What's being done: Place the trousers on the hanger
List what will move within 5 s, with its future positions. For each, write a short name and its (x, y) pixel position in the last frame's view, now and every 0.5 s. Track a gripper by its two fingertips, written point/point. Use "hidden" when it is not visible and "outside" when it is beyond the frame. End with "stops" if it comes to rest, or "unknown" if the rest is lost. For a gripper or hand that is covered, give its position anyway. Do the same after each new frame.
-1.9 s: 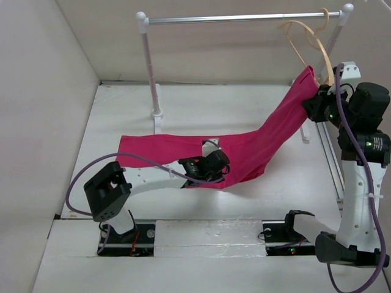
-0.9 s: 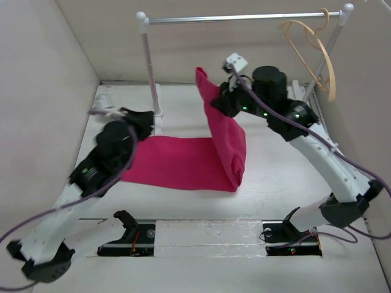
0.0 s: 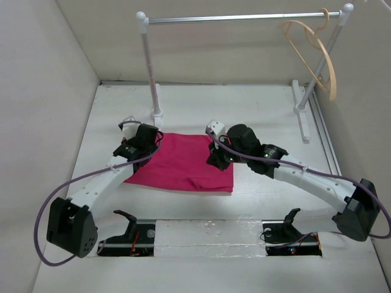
beige clothes hanger: (312, 53) (312, 53) (312, 53) (311, 53) (309, 53) (305, 51) (303, 55) (294, 79) (277, 108) (271, 121) (266, 134)
robot's left gripper: (141, 152)/(150, 146) (133, 168)/(139, 161) (142, 122)/(143, 121) (212, 122)/(222, 123) (210, 154)/(223, 158) (211, 153)/(223, 156) (224, 125)/(239, 127) (248, 113)/(262, 114) (262, 114)/(275, 111) (263, 117)/(276, 112) (268, 123)/(270, 122)
robot's right gripper: (206, 161)/(206, 161) (230, 189)/(230, 189) (243, 102)/(243, 102) (319, 58)/(343, 52) (316, 67)/(333, 63) (312, 65)/(315, 64) (319, 57)/(323, 56) (308, 88)/(312, 87) (285, 118)/(288, 117) (277, 130)/(280, 129) (271, 139)/(274, 138)

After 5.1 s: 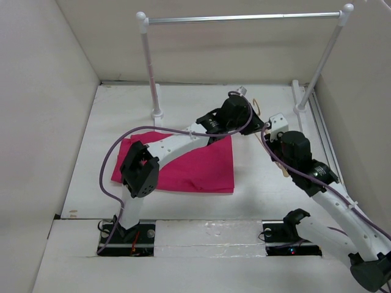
magenta trousers: (175, 163) (175, 163) (175, 163) (175, 163) (175, 163) (175, 163) (195, 159) (216, 160) (214, 161) (211, 155) (210, 139)
beige clothes hanger: (265, 137) (260, 145) (253, 154) (244, 158) (233, 160) (232, 161) (218, 161) (205, 161) (207, 158) (210, 143) (212, 125)
robot's left gripper: (265, 128)/(267, 127) (255, 137)/(263, 133) (252, 145)/(255, 144) (236, 162)/(238, 161) (229, 161)/(231, 160) (226, 161)/(228, 160) (210, 156)/(212, 156) (197, 159)/(199, 159) (202, 157)/(205, 156) (214, 122)/(216, 121) (215, 115)/(217, 115)
robot's right gripper: (268, 143)/(271, 142) (260, 151)/(263, 149) (250, 164)/(263, 155) (250, 161)/(250, 161) (228, 168)/(234, 165) (226, 167)/(226, 167) (250, 149)/(250, 149) (267, 158)/(267, 158) (260, 164)/(270, 162) (221, 162)/(232, 151) (199, 138)/(209, 132)

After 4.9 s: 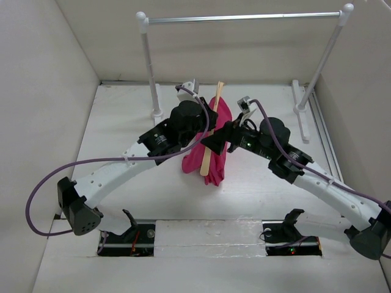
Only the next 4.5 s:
magenta trousers: (210, 141) (213, 129) (224, 124) (260, 105) (285, 85) (301, 81) (294, 85) (294, 77) stops
beige clothes hanger: (211, 126) (213, 118) (225, 110) (263, 86) (293, 60) (315, 53) (312, 58) (311, 59) (308, 56) (305, 56)
robot's left gripper: (215, 114)/(218, 114) (215, 114)/(217, 113) (214, 96)/(229, 94) (199, 82)/(219, 81) (192, 131)/(210, 131) (196, 137)/(215, 138) (198, 138)/(216, 139) (197, 131)/(218, 131) (200, 117)/(223, 116) (171, 147)/(193, 144)
robot's right gripper: (201, 139)/(211, 133) (198, 139)/(201, 138) (212, 129)/(212, 129) (254, 93)/(254, 93) (280, 64)/(280, 64) (304, 53)/(304, 53) (301, 59)/(301, 59) (316, 56)/(321, 61) (301, 66)/(314, 63) (259, 148)/(272, 138)

